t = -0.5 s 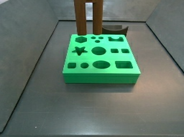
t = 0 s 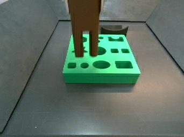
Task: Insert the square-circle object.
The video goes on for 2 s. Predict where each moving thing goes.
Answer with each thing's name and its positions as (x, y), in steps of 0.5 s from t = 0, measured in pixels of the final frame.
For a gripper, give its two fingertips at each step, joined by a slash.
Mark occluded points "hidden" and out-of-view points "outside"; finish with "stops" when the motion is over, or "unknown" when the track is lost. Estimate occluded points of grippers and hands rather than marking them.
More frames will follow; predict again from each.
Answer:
brown square-circle peg: (85, 24) (78, 35) (75, 40) (75, 46) (76, 53)
robot gripper: (68, 13)/(101, 13) (63, 27)/(93, 26) (60, 33)/(89, 32) (60, 39)/(89, 39) (62, 46)/(89, 47)

